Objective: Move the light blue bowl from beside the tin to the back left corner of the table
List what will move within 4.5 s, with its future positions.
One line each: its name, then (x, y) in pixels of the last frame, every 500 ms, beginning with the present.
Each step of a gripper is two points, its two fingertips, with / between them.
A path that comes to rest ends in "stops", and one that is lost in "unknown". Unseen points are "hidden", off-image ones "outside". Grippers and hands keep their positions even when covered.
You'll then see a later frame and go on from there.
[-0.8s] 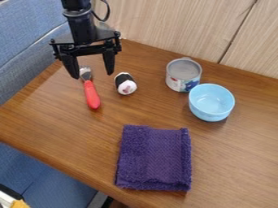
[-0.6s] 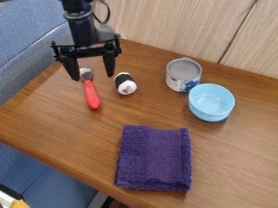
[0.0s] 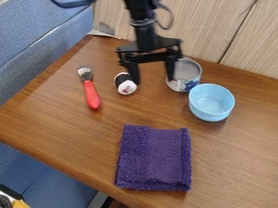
light blue bowl: (212, 102) (211, 102) (207, 100) (203, 98) (199, 96) (164, 78) (129, 60) (101, 47) (103, 47) (103, 47)
black robot gripper: (137, 84)/(170, 81) (160, 97)/(191, 97) (164, 98)/(187, 97) (168, 99)/(184, 98) (172, 99)/(181, 98) (140, 83)/(148, 80) (108, 67)/(115, 62) (83, 54)/(90, 48) (82, 59)/(97, 51) (75, 47)/(100, 43)

